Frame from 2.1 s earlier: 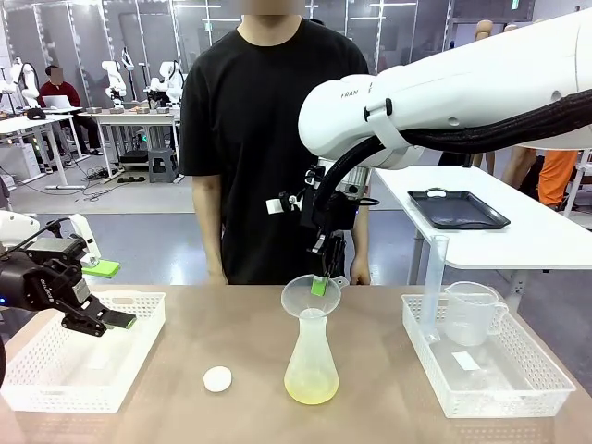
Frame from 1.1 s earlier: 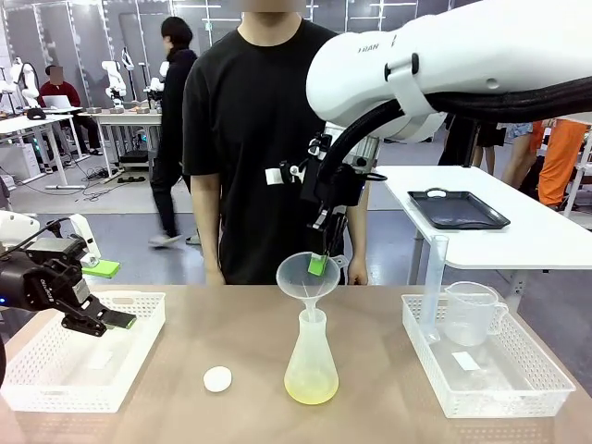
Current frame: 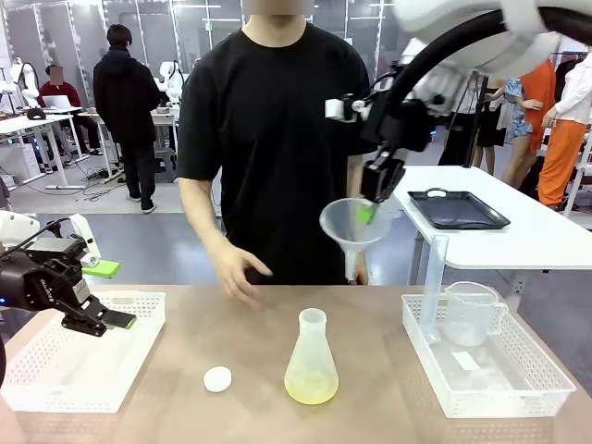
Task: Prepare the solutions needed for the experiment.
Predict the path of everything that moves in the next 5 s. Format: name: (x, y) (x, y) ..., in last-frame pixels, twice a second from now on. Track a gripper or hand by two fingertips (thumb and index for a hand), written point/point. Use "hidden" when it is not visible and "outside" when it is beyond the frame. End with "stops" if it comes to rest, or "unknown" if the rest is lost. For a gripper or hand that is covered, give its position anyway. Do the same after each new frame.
clear plastic funnel: (354, 233) (448, 235) (488, 247) (488, 274) (489, 301) (490, 323) (491, 337) (492, 351) stops
conical flask with yellow liquid: (312, 360) (309, 353) (296, 322) (294, 305) (292, 289) (290, 277) (285, 274) (280, 272) (278, 287) (273, 314) (269, 342)
white screw cap: (217, 379) (217, 379) (217, 379) (217, 379) (217, 379) (226, 357) (247, 300) (269, 243) (273, 247) (270, 273) (267, 299)
hand on the left: (271, 274)/(259, 298) (306, 302)/(310, 335) (289, 279)/(292, 309) (271, 310)/(264, 339) (252, 341)/(236, 370) (250, 338)/(227, 363) (271, 284)/(246, 302) (293, 229)/(265, 242) (293, 229)/(267, 245) (290, 261)/(266, 279) (287, 294)/(265, 312)
hand on the right: (353, 281)/(361, 289) (354, 277)/(357, 284) (351, 275)/(357, 282) (322, 267)/(332, 276) (293, 260)/(308, 270) (277, 252)/(291, 265) (280, 244)/(284, 261) (282, 237)/(278, 258) (296, 241)/(293, 260) (316, 251)/(318, 266) (336, 261)/(343, 271)
robot's right gripper: (365, 220)/(364, 221) (457, 223)/(456, 223) (496, 230)/(495, 230) (494, 229)/(493, 229) (497, 268)/(496, 268) (495, 314)/(494, 313) (492, 331)/(489, 330) (502, 324)/(479, 317) (505, 324)/(476, 315) (505, 324)/(476, 315) (496, 311)/(468, 302)

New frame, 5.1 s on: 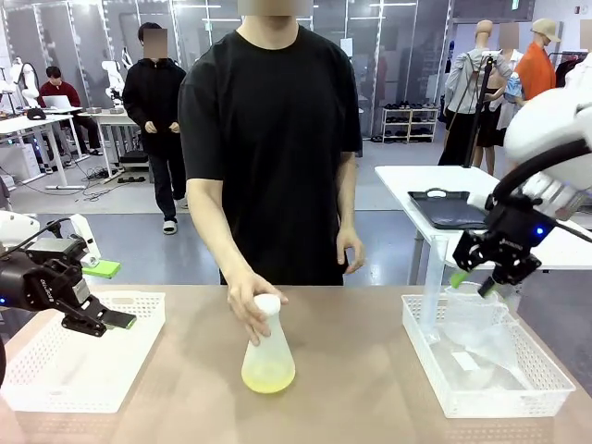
clear plastic funnel: (495, 352) (495, 352) (495, 352) (495, 352) (495, 352) (495, 352) (495, 352) (490, 339) (468, 273) (451, 214) (459, 195)
white screw cap: (266, 304) (266, 316) stops
white plastic basket: (487, 356) (487, 356) (487, 356) (487, 356) (487, 356) (487, 356) (487, 356) (481, 343) (453, 277) (434, 218) (442, 200)
clear graduated cylinder: (432, 290) (432, 290) (432, 290) (432, 290) (432, 290) (432, 290) (432, 290) (429, 280) (414, 229) (405, 184) (417, 171)
clear measuring jug: (472, 314) (472, 314) (472, 314) (472, 314) (472, 314) (472, 314) (472, 314) (467, 303) (446, 249) (431, 202) (441, 186)
hand on the left: (287, 301)/(265, 319) (272, 298)/(256, 314) (239, 270)/(236, 277) (240, 281)/(233, 290) (278, 278)/(273, 286) (339, 277)/(335, 285) (425, 326)/(428, 345) (493, 359)/(500, 388) (459, 283)/(463, 299) (437, 219)/(438, 226) (447, 199)/(449, 206)
hand on the right: (340, 263)/(348, 272) (347, 264)/(350, 272) (328, 265)/(331, 274) (330, 260)/(333, 270) (337, 253)/(339, 262) (361, 247)/(362, 256) (396, 266)/(406, 275) (423, 276)/(441, 285) (409, 229)/(425, 238) (398, 187)/(413, 195) (409, 175)/(424, 182)
robot's left gripper: (119, 273)/(134, 320) (119, 273)/(134, 320) (119, 273)/(134, 320) (119, 273)/(134, 320) (119, 273)/(134, 320) (119, 273)/(134, 320) (132, 270)/(147, 314) (192, 273)/(210, 290) (208, 290)/(224, 285) (207, 292)/(222, 287) (209, 283)/(228, 260)
robot's right gripper: (487, 301)/(460, 291) (442, 253)/(424, 230) (440, 247)/(433, 213) (453, 252)/(449, 197) stops

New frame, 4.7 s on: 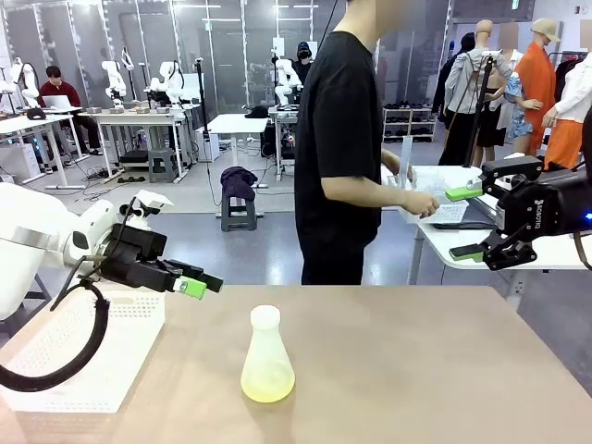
clear plastic funnel: (448, 194) (466, 196) (475, 199) stops
white plastic basket: (431, 199) (450, 201) (459, 204) stops
clear graduated cylinder: (404, 170) (426, 172) (436, 175) stops
clear measuring jug: (428, 186) (449, 187) (457, 190) stops
hand on the left: (435, 200)/(437, 207) (455, 199)/(457, 206) (467, 202)/(470, 208) (467, 218)/(475, 231) (460, 216)/(473, 238) (461, 218)/(473, 237) stops
hand on the right: (396, 173)/(411, 180) (418, 176)/(433, 182) (430, 180)/(442, 187) outside outside outside outside outside (416, 194)/(426, 192) stops
robot's left gripper: (207, 291)/(223, 286) (209, 286)/(230, 253) (209, 293)/(231, 257) (218, 303)/(241, 268) (232, 308)/(253, 276) (237, 318)/(260, 288) (245, 327)/(269, 301) (247, 339)/(272, 312) (257, 346)/(283, 320) (260, 352)/(289, 326) (262, 354)/(290, 332)

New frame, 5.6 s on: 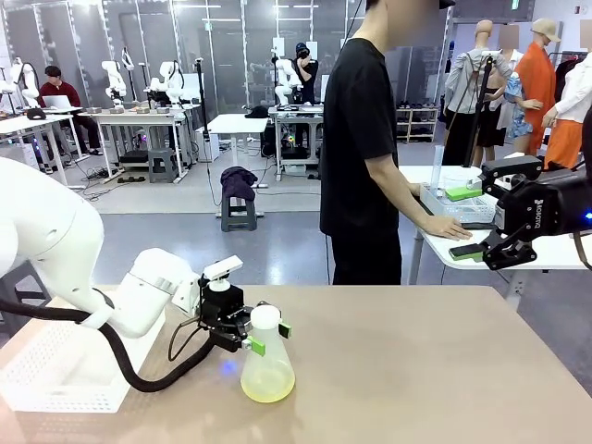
conical flask with yellow liquid: (267, 357) (265, 356) (264, 347) (255, 312) (218, 256) (143, 231) (65, 241) (61, 268) (68, 287) (69, 285) (77, 296)
white screw cap: (265, 316) (261, 314) (262, 305) (253, 268) (212, 211) (128, 188) (38, 201) (33, 231) (43, 250) (44, 248) (55, 260)
robot's left gripper: (272, 349)/(287, 338) (281, 345)/(286, 341) (281, 338)/(289, 332) (279, 301)/(288, 296) (249, 233)/(257, 227) (158, 203)/(165, 196) (77, 218)/(82, 210) (71, 248)/(75, 239) (76, 265)/(81, 256) (75, 261)/(80, 252) (85, 275)/(90, 267)

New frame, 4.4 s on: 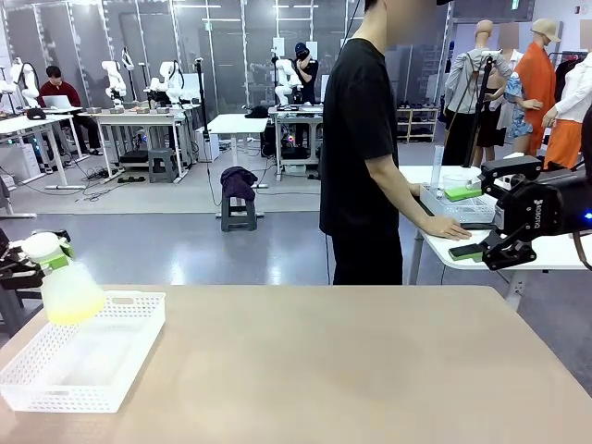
conical flask with yellow liquid: (68, 283) (75, 294) (86, 308) (92, 320) (94, 324) stops
white screw cap: (42, 246) (52, 258) (69, 272) (79, 285) (82, 288) stops
robot's left gripper: (75, 261)/(80, 253) (82, 273)/(87, 265) (96, 289)/(101, 282) (102, 301)/(107, 294) (109, 307)/(115, 300) (109, 307)/(115, 300) (103, 312)/(114, 299) (85, 324)/(109, 298) (71, 317)/(95, 290) stops

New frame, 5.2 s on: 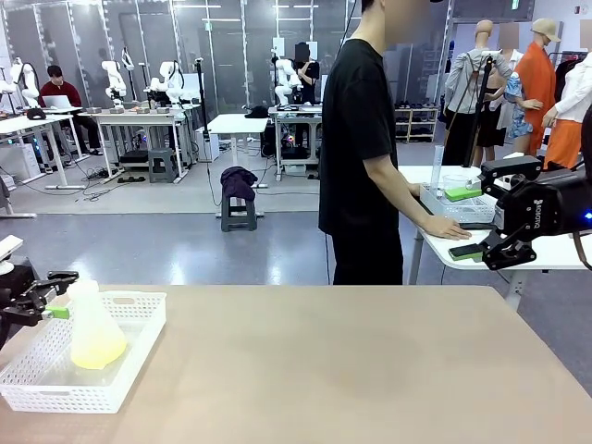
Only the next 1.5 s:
robot's left gripper: (67, 316)/(91, 289) (41, 301)/(64, 274) (25, 251)/(53, 251) (44, 230)/(65, 261)

